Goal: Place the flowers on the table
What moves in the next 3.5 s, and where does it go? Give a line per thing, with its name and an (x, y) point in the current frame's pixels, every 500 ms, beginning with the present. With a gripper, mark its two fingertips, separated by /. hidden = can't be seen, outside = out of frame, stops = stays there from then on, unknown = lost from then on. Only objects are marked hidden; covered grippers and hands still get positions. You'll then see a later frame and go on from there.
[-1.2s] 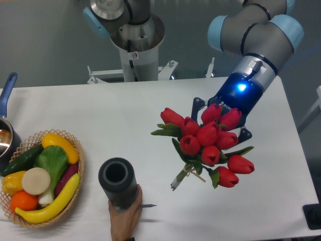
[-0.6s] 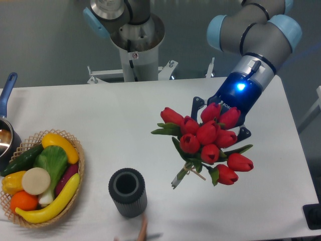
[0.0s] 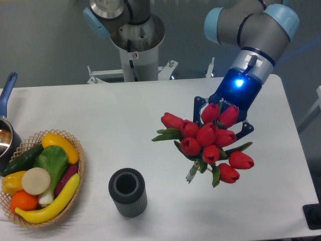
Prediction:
red tulip bouquet: (206, 143) (206, 146) (206, 153) (205, 149) (199, 147) (194, 148) stops
gripper: (207, 156)/(194, 148) (212, 156)/(199, 149) (219, 155)/(207, 149) (222, 145)/(213, 139) (217, 140)/(212, 132) (207, 148)/(202, 139) (213, 161)/(200, 138) (236, 154)/(217, 131)

